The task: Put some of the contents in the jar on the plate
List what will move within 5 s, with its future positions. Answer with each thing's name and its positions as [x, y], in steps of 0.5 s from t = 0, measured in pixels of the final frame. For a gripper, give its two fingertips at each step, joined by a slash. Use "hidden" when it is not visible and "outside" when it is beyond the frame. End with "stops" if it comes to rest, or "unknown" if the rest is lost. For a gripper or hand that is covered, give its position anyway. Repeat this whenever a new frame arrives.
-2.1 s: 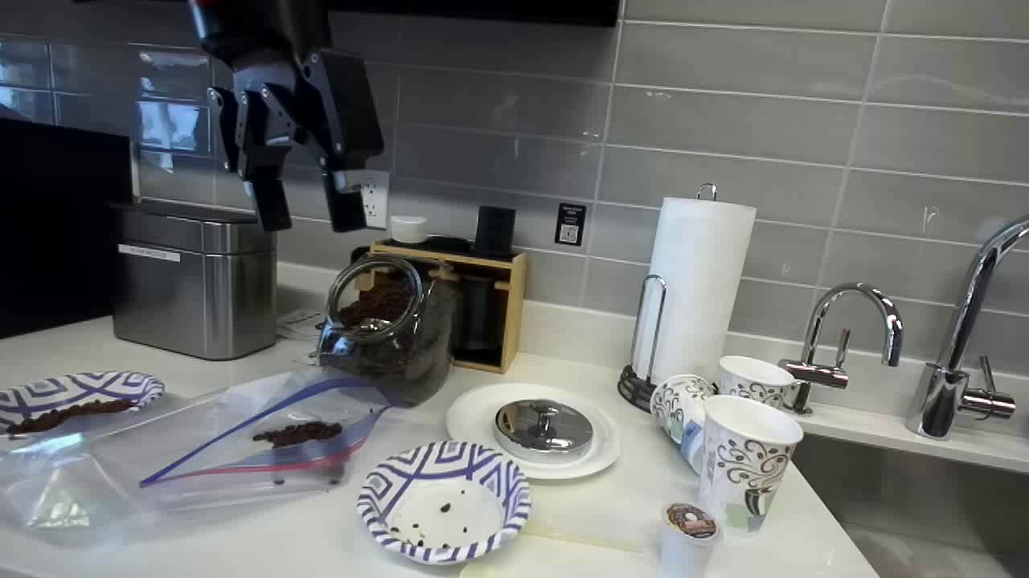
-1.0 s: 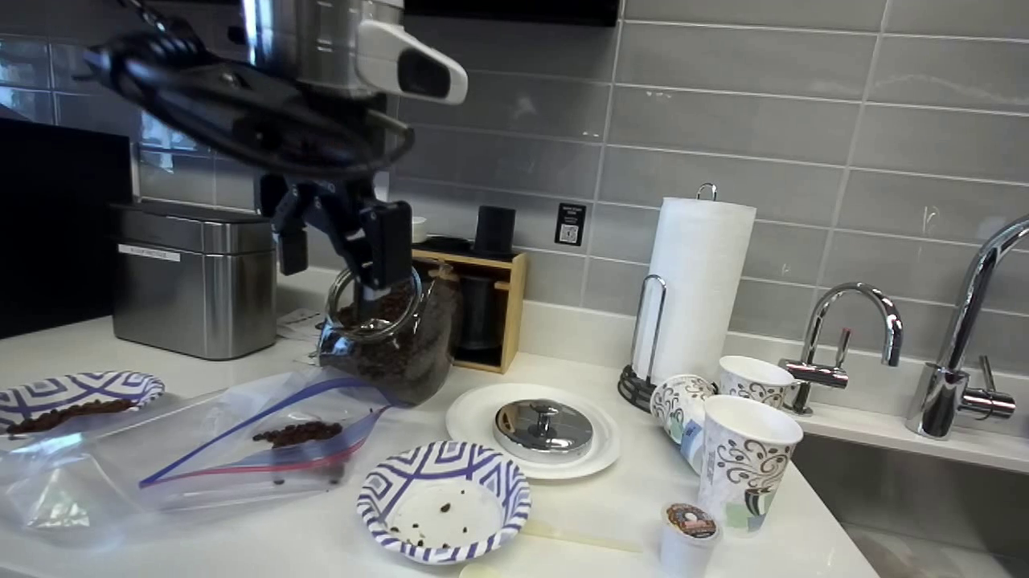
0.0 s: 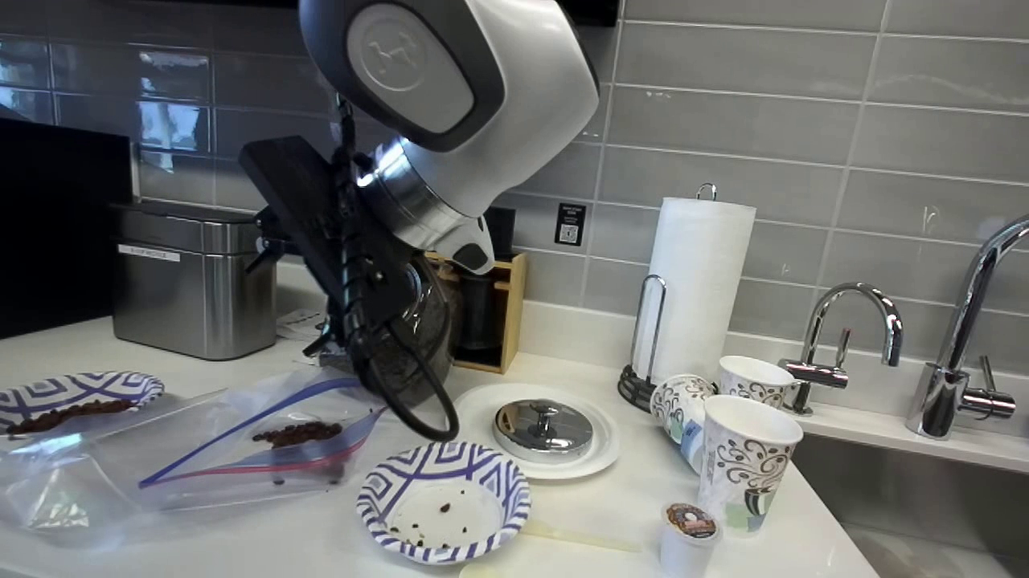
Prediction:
gripper: [308, 347]/[256, 274] [321, 350]/[278, 276] [341, 353]/[309, 282] [345, 357]/[319, 288] [345, 350]/[326, 295] [337, 343]/[323, 299] [331, 335]/[325, 316] [327, 330]/[326, 327] [326, 322]/[325, 320] [334, 313]/[333, 310] [338, 314]/[337, 311]

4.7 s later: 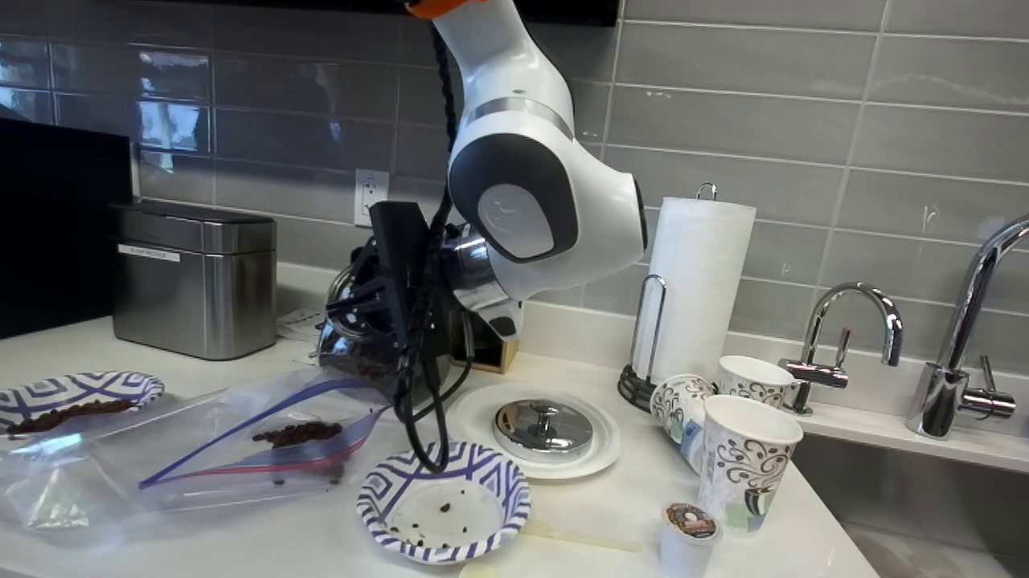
gripper: [334, 313]/[333, 311] [340, 312]/[339, 309] [338, 310]/[338, 308] [349, 319]/[348, 316] [350, 328]/[349, 326] [353, 330]/[352, 328] [355, 329]/[354, 327] [354, 328]/[353, 326] [356, 327]/[355, 324] [355, 326]/[354, 324] [348, 325]/[346, 323]

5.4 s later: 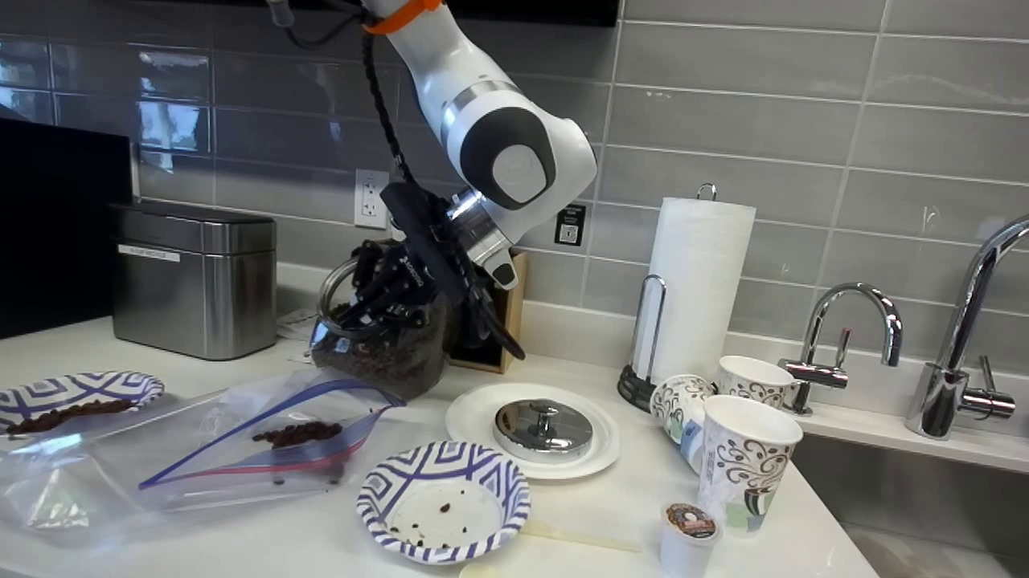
metal scoop: [367, 316] [365, 316] [365, 315] [358, 315] [352, 313] [351, 314] [352, 311] [349, 309] [348, 306] [350, 302] [352, 298]
gripper: [344, 325]/[342, 323] [342, 326]/[340, 324] [350, 325]/[348, 323] [343, 325]/[342, 323] [329, 322]/[328, 320] [328, 322]/[327, 320] [328, 318]/[327, 316] [321, 317]/[320, 315] [320, 313]/[319, 310] [326, 305]/[325, 303] [333, 299]/[332, 296]

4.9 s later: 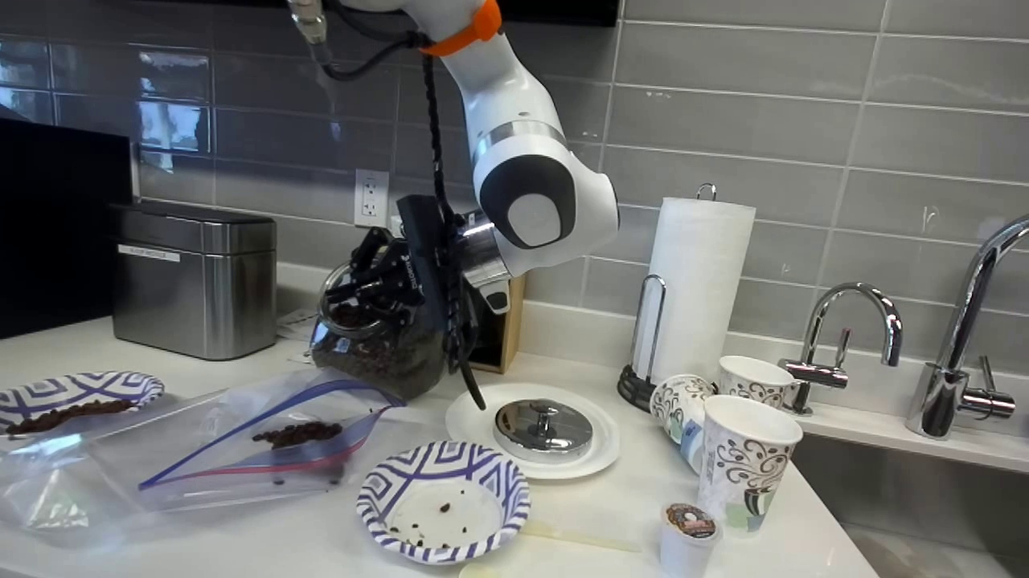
metal scoop: [352, 299] [353, 295] [350, 296] [344, 298] [341, 302] [341, 308] [341, 332] [366, 362] [399, 381] [437, 409] [482, 431]
gripper: [331, 299]/[331, 297] [330, 296]/[329, 293] [325, 299]/[324, 297] [315, 305]/[314, 302] [316, 313]/[315, 310] [314, 317]/[314, 314] [318, 350]/[317, 346] [344, 384]/[342, 380] [381, 413]/[378, 409] [430, 446]/[428, 442] [494, 476]/[490, 473]

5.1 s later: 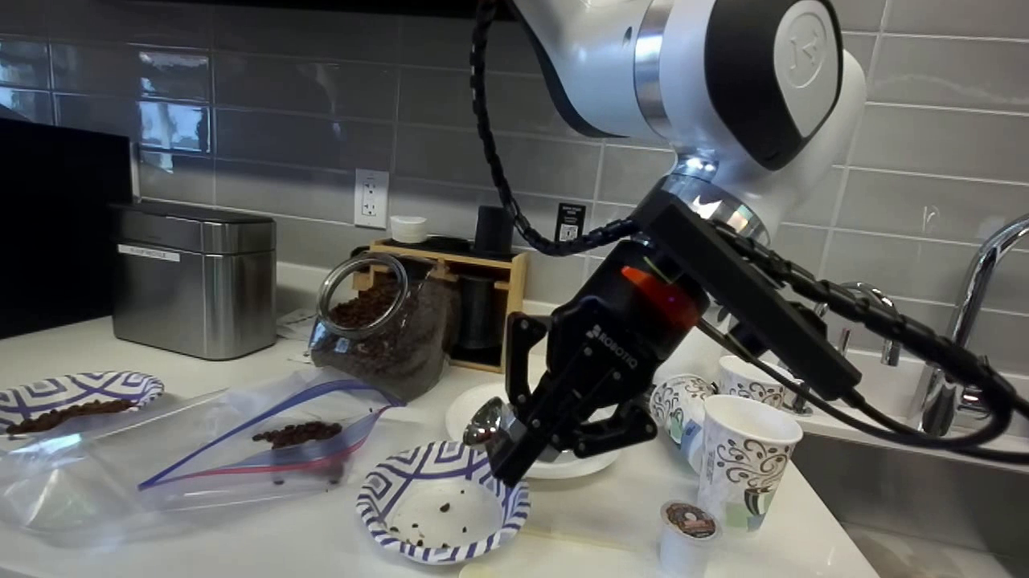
metal scoop: [489, 433] [489, 430] [471, 427] [483, 423] [494, 417] [487, 413] [487, 409] [490, 404] stops
gripper: [500, 477]/[496, 475] [503, 475]/[499, 473] [482, 472]/[478, 470] [498, 468]/[494, 466] [525, 463]/[521, 463] [520, 461]/[515, 461] [524, 456]/[520, 457] [529, 443]/[524, 444] [540, 437]/[536, 439] [540, 433]/[536, 436] [531, 436]/[527, 438]

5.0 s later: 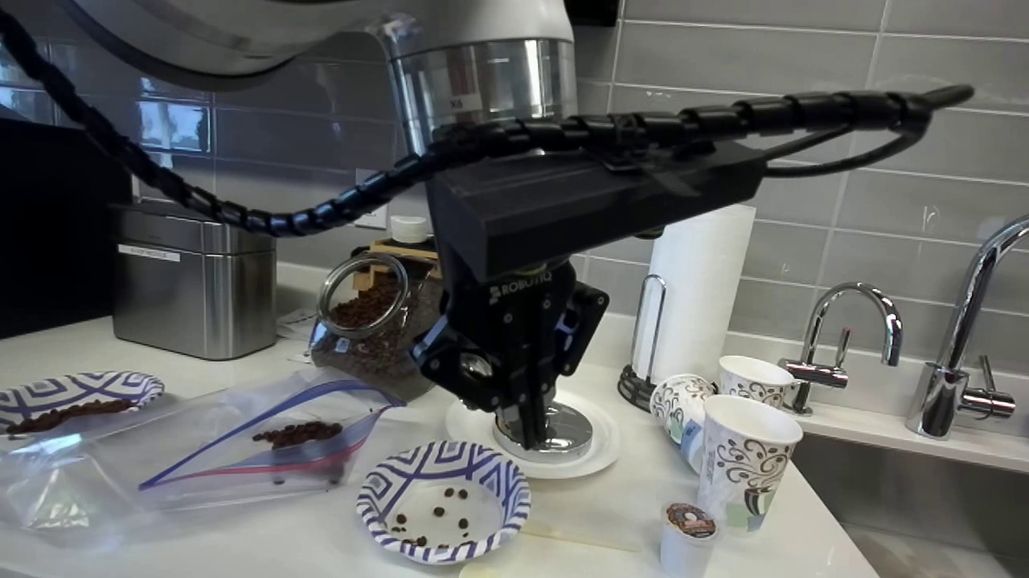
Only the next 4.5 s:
metal scoop: [489, 397] [445, 389] [399, 372] [361, 339] [341, 307] [329, 277] [320, 262] [314, 251] [315, 242] [325, 239]
gripper: [531, 436]/[527, 438] [475, 440]/[471, 441] [413, 415]/[408, 415] [361, 374]/[356, 373] [322, 332]/[319, 329] [302, 293]/[300, 290] [305, 295]/[303, 291] [279, 272]/[277, 268] [283, 255]/[281, 252] [292, 247]/[291, 244]

